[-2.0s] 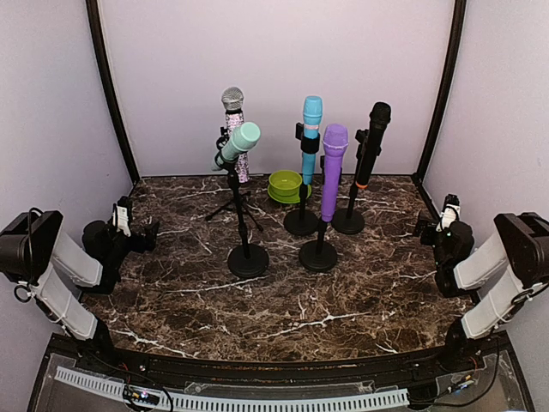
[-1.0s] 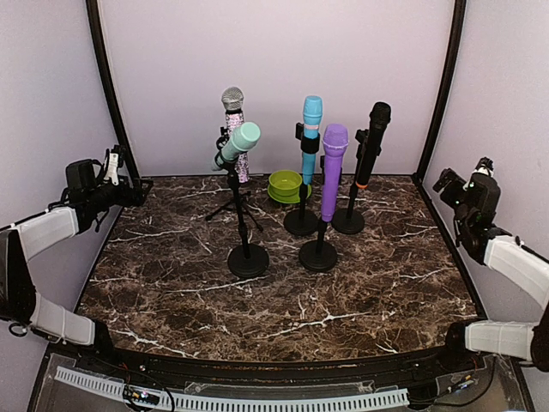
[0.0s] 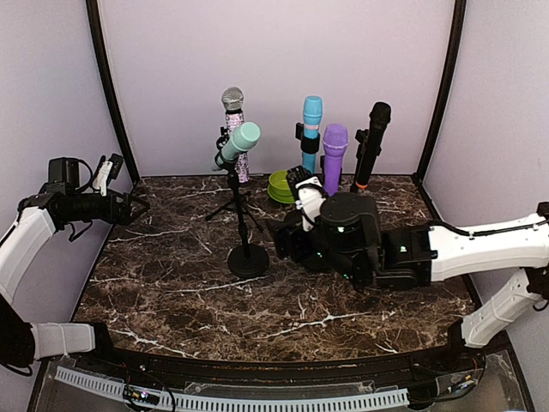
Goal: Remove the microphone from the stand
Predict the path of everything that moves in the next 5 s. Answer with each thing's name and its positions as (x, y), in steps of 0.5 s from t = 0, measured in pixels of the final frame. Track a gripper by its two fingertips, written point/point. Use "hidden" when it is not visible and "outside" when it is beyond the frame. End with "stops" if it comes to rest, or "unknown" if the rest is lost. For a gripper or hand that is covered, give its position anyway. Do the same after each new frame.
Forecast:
mint green microphone: (238, 144) (238, 144) (239, 143) (239, 142) (219, 153) (192, 164) (185, 170) (189, 168) (187, 168) (173, 172) (174, 173)
black round-base stand with ring clip: (243, 227) (243, 227) (243, 227) (243, 227) (225, 237) (208, 247) (202, 251) stops
robot's left gripper: (128, 199)/(148, 205) (131, 200)/(149, 208) (132, 197)/(149, 205) (135, 199)/(149, 206) (136, 198)/(149, 206) (134, 205)/(146, 217) (133, 205)/(145, 218) (132, 202)/(144, 220) (165, 206)/(173, 220) (180, 207)/(186, 215) (186, 203)/(188, 206)
robot's right gripper: (268, 221)/(303, 204) (232, 198)/(255, 186) (227, 190)/(247, 180) (233, 189)/(237, 187) (220, 198)/(223, 196) (188, 219)/(195, 214) (183, 214)/(219, 191) (175, 166)/(208, 145) (171, 172)/(188, 159) (159, 174)/(176, 163) (162, 169)/(180, 159)

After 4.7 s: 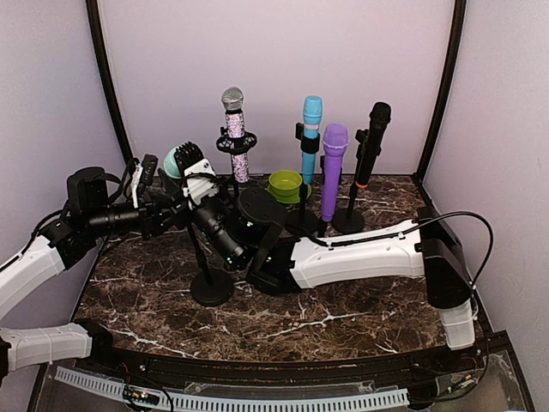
mint green microphone: (172, 172) (175, 174) (179, 175) (220, 130) (261, 85) (301, 150) (342, 237) (382, 233) (383, 231) (380, 227) (377, 224)
black round-base stand with ring clip: (200, 252) (203, 251) (205, 249) (202, 245) (199, 241) (196, 238) (191, 235) (190, 238) (190, 240) stops
robot's left gripper: (184, 204)/(188, 208) (185, 201)/(189, 204) (186, 193)/(189, 197) (186, 187)/(189, 191) (177, 186)/(182, 188) (176, 186)/(181, 190) (177, 187)/(182, 191) (177, 190)/(182, 194) (179, 192)/(184, 198) (173, 186)/(184, 201) (167, 187)/(181, 212)
robot's right gripper: (160, 171)/(177, 161) (163, 169)/(180, 158) (170, 174)/(187, 162) (175, 175)/(193, 161) (222, 87)/(250, 77) (293, 95)/(312, 94) (336, 230)/(351, 231) (385, 216)/(397, 222) (387, 206)/(397, 212) (378, 213)/(391, 219) (370, 203)/(392, 214)

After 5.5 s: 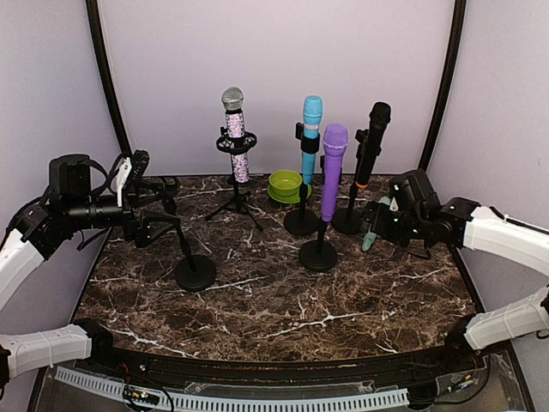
black round-base stand with ring clip: (184, 243) (183, 243) (183, 243) (183, 243) (183, 243) (187, 241) (198, 242) (199, 245) (201, 248) (199, 246) (193, 240)
robot's left gripper: (168, 193)/(179, 221) (152, 173)/(173, 197) (138, 159)/(159, 185) (137, 163)/(160, 186) (128, 161)/(155, 179) (119, 158)/(149, 175) (120, 160)/(150, 176) (139, 176)/(165, 193) (166, 216)/(188, 234) (184, 219)/(198, 232) (192, 216)/(196, 220)
robot's right gripper: (358, 219)/(384, 230) (295, 261)/(326, 257) (183, 265)/(205, 256) (177, 253)/(192, 250) (185, 249)/(188, 249) (191, 248)/(194, 246) (198, 245)/(210, 236) (210, 255)/(235, 236) (223, 240)/(254, 225) (229, 233)/(258, 222) (231, 223)/(257, 214)

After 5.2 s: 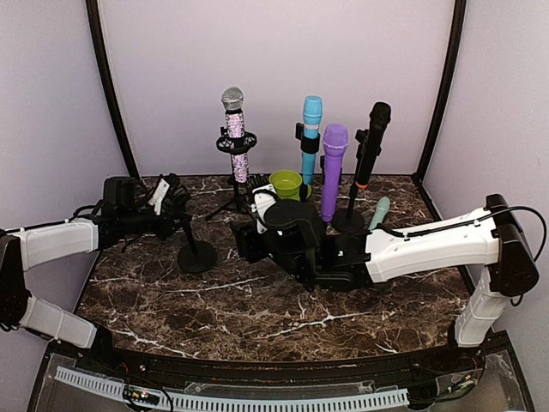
black round-base stand with ring clip: (191, 238) (168, 203) (162, 194) stops
purple microphone: (332, 170) (332, 170) (332, 170) (332, 170) (332, 170) (331, 169) (317, 170) (270, 175) (222, 189) (210, 202) (209, 204)
black round-base stand with clamp clip: (323, 225) (323, 225) (323, 225) (323, 225) (323, 225) (322, 225) (310, 228) (265, 239) (223, 253) (210, 259) (210, 260)
robot's left gripper: (184, 212)/(189, 216) (159, 178)/(164, 181) (147, 169)/(163, 178) (132, 166)/(153, 179) (131, 186)/(150, 197) (130, 188)/(148, 200) (130, 188)/(148, 201) (137, 188)/(149, 204) (148, 189)/(152, 213) (172, 196)/(168, 227) (192, 184)/(184, 215)
robot's right gripper: (231, 224)/(257, 214) (233, 218)/(258, 209) (251, 212)/(283, 204) (307, 170)/(343, 169) (322, 186)/(362, 182) (318, 179)/(346, 176) (314, 176)/(330, 174) (265, 184)/(280, 179) (208, 206)/(220, 197) (194, 220)/(215, 199) (191, 201)/(208, 185)

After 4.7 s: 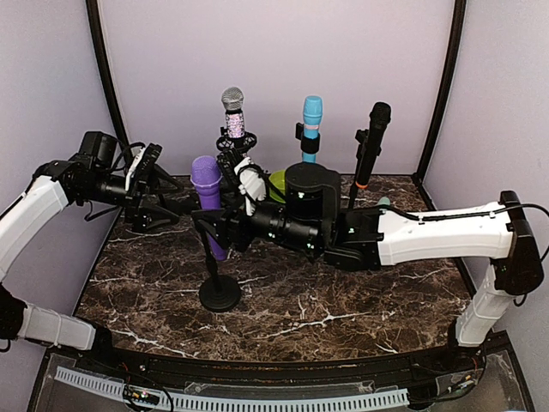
purple microphone: (212, 205) (208, 204) (208, 203) (208, 204) (208, 205) (242, 148) (324, 194) (388, 234) (402, 243) (390, 241) (387, 241)
robot's left gripper: (183, 189)/(178, 220) (193, 186)/(185, 216) (196, 191)/(187, 213) (197, 194)/(186, 216) (194, 199)/(188, 211) (196, 196)/(191, 207) (198, 183)/(185, 218) (192, 173)/(185, 209) (177, 184)/(178, 217) (174, 190)/(177, 222) (174, 192)/(178, 222)
robot's right gripper: (192, 216)/(213, 195) (191, 196)/(206, 182) (191, 194)/(205, 181) (192, 194)/(205, 182) (193, 195)/(205, 183) (227, 137)/(242, 126) (322, 188)/(337, 188) (398, 207)/(409, 215) (408, 223)/(417, 231) (392, 219)/(403, 230) (388, 214)/(402, 229)

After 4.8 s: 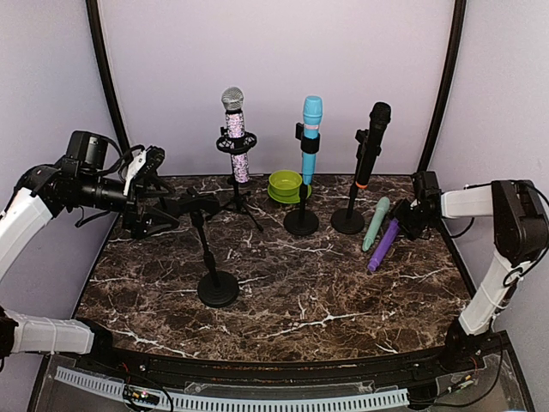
black round-base stand with clamp clip: (208, 255) (208, 255) (208, 255) (208, 255) (208, 255) (215, 247) (194, 221) (180, 204) (179, 200) (178, 186) (177, 179)
robot's left gripper: (175, 192)/(178, 223) (167, 187)/(175, 210) (160, 179)/(170, 196) (158, 180)/(168, 198) (156, 178)/(165, 197) (157, 190)/(165, 209) (170, 226)/(173, 243) (180, 230)/(182, 239) (183, 233)/(183, 237) (181, 213)/(182, 217) (180, 212)/(181, 216)
robot's right gripper: (389, 217)/(402, 231) (361, 195)/(379, 208) (241, 261)/(265, 247) (192, 265)/(214, 248) (198, 259)/(212, 248) (203, 252)/(210, 247) (194, 215)/(201, 212) (170, 206)/(177, 203) (157, 201)/(184, 192) (169, 198)/(193, 195) (166, 196)/(185, 194)

